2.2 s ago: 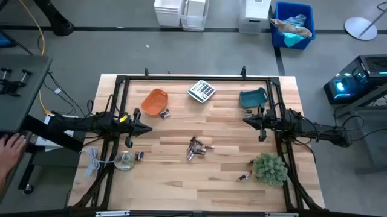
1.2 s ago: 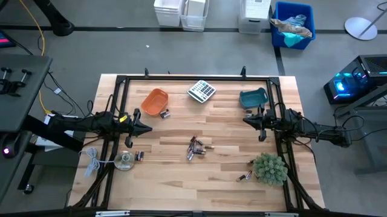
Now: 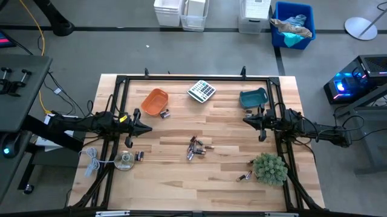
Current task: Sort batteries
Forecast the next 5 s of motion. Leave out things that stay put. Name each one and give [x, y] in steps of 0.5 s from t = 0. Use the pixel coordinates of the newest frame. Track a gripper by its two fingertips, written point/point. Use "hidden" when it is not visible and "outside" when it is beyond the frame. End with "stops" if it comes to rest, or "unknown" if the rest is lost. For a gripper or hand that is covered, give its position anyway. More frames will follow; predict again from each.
robot's right gripper: [243, 120]/[243, 120] [261, 102]/[261, 102] [224, 149]/[224, 149] [209, 154]/[209, 148] [211, 149]/[212, 143] [209, 151]/[209, 145] [215, 138]/[215, 137] [250, 95]/[251, 95] [251, 97]/[257, 96] [247, 118]/[252, 112] [251, 123]/[256, 119]

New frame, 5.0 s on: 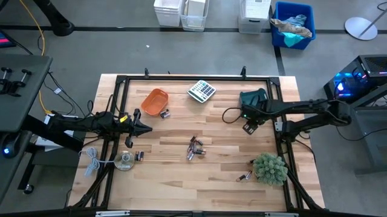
robot's right gripper: [251, 123]/[256, 119] [251, 123]/[255, 118] [249, 124]/[253, 120] [249, 128]/[252, 125] [217, 127]/[217, 127] [158, 107]/[159, 106] [153, 102]/[156, 101] [168, 110]/[171, 103] [226, 160]/[228, 152] [244, 184]/[243, 175] [240, 184]/[238, 176]

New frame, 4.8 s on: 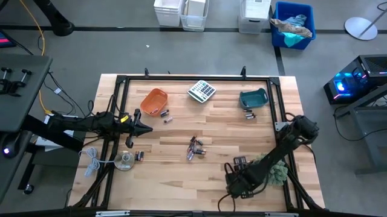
robot's right gripper: [240, 182]/[238, 174] [236, 178]/[236, 177] [249, 110]/[250, 109] [252, 95]/[255, 95] [226, 105]/[232, 104] [210, 149]/[212, 142] [202, 151]/[203, 144] [204, 152]/[204, 146] [208, 150]/[208, 149] [248, 106]/[249, 105] [248, 101]/[254, 100]

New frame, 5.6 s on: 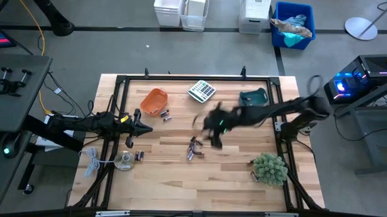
silver battery: [167, 119] [167, 119] hidden hidden hidden hidden [176, 100] [171, 97] stops
robot's left gripper: [153, 130]/[153, 130] [153, 130]/[153, 130] [153, 130]/[153, 130] [153, 130]/[153, 130] [153, 130]/[153, 130] [153, 130]/[153, 130] [153, 130]/[153, 130] [153, 130]/[153, 130] [152, 128]/[152, 128] [168, 113]/[168, 113] [181, 93]/[182, 94]
robot's right gripper: [202, 140]/[202, 131] [177, 142]/[175, 132] [163, 123]/[164, 116] [167, 125]/[167, 118] [175, 126]/[175, 125] [187, 102]/[187, 102] [182, 99]/[182, 99] [183, 111]/[186, 107] [217, 108]/[220, 102] [245, 117]/[250, 114] [249, 120]/[253, 116]

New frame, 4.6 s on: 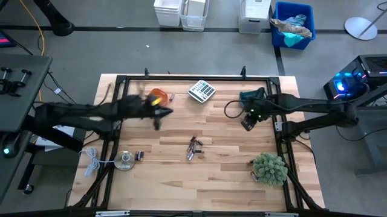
robot's left gripper: [173, 110]/[173, 110] [180, 89]/[181, 91] [176, 84]/[179, 87] [176, 86]/[178, 89] [158, 69]/[157, 72] [153, 68]/[152, 71] [152, 67]/[152, 71] [166, 75]/[167, 78] [183, 112]/[185, 117] [191, 127]/[195, 132] [192, 134]/[196, 138]
robot's right gripper: [246, 120]/[251, 116] [250, 121]/[254, 116] [248, 120]/[251, 115] [247, 125]/[248, 123] [226, 131]/[227, 130] [166, 105]/[166, 104] [152, 99]/[155, 97] [188, 92]/[191, 86] [218, 115]/[222, 111] [228, 125]/[232, 122] [228, 124]/[232, 120]

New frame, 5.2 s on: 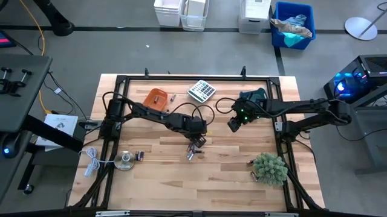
teal tray: [253, 98] [253, 98] [253, 98] [253, 99] [253, 99] [240, 100] [237, 100] stops
black and copper battery: hidden hidden hidden [243, 102] hidden hidden [232, 104] stops
black and copper battery: hidden hidden hidden [224, 95] [217, 88] [216, 91] [221, 95] [226, 98] [231, 101] stops
robot's left gripper: [192, 134]/[196, 138] [190, 133]/[190, 133] [205, 96]/[205, 97] [228, 96]/[228, 96] [216, 83]/[216, 84] [217, 89]/[217, 90] [219, 93]/[219, 94] [235, 95]/[236, 97] [221, 101]/[222, 106] [199, 125]/[202, 132] [198, 131]/[202, 136]
robot's right gripper: [228, 124]/[232, 120] [228, 122]/[232, 118] [225, 112]/[229, 109] [256, 93]/[256, 93] [245, 98]/[245, 98] [226, 99]/[226, 99] [253, 72]/[253, 72] [263, 73]/[263, 73] [254, 72]/[254, 72] [236, 86]/[236, 86] [235, 85]/[235, 85]

